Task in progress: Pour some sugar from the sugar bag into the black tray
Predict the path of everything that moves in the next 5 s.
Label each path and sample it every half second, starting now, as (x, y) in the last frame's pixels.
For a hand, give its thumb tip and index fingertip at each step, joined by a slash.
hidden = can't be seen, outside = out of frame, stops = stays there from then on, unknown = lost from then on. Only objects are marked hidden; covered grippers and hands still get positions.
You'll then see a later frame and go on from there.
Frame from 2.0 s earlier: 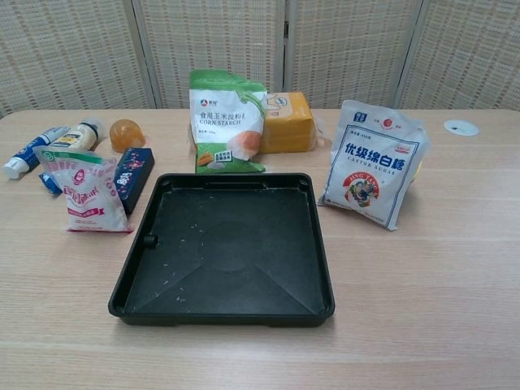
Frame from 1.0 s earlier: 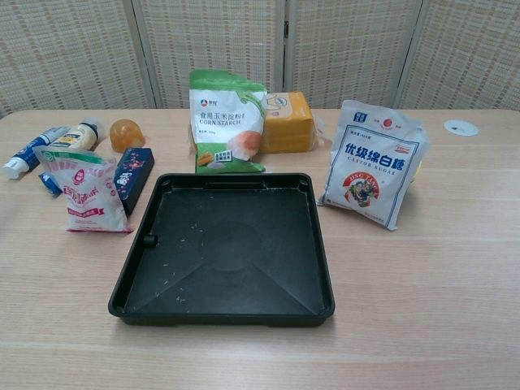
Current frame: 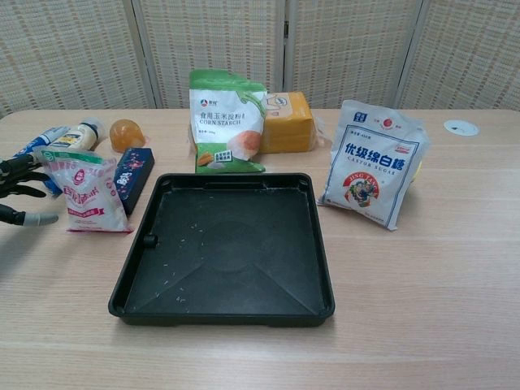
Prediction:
pink and white plastic bag: (88, 191) (88, 191) (96, 193) (99, 193) (99, 194) (97, 198) (94, 182) (80, 151) (100, 168) (103, 189) (105, 200)
five-fingered robot hand: (57, 218)/(63, 156) (79, 227)/(78, 170) (97, 230)/(92, 178) (102, 225)/(96, 184) (103, 221)/(95, 189) (105, 218)/(95, 193) (100, 206)/(88, 179) (82, 184)/(72, 150) (91, 202)/(93, 163) (91, 216)/(111, 174) (90, 220)/(123, 181)

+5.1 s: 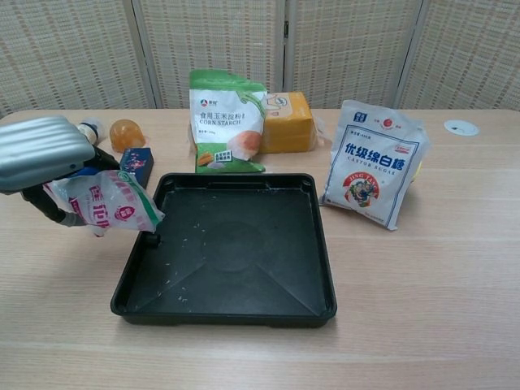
pink and white plastic bag: (105, 202) (104, 209) (104, 216) (105, 217) (119, 211) (120, 170) (98, 162) (99, 175) (110, 189) (116, 190) (115, 187)
five-fingered robot hand: (89, 219)/(124, 182) (89, 223)/(125, 188) (85, 228)/(124, 197) (86, 225)/(126, 197) (103, 228)/(136, 189) (110, 206)/(108, 165) (97, 198)/(87, 160) (97, 209)/(88, 172) (105, 218)/(102, 181) (103, 206)/(113, 164) (96, 203)/(116, 154)

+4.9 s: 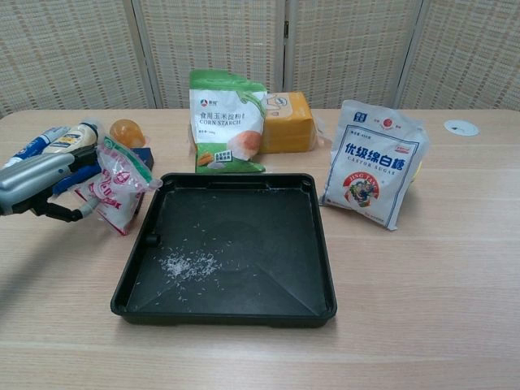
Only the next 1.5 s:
pink and white plastic bag: (116, 185) (110, 192) (115, 210) (113, 210)
five-fingered robot hand: (97, 200)/(118, 152) (90, 214)/(108, 160) (80, 213)/(100, 152) (44, 187)/(60, 124)

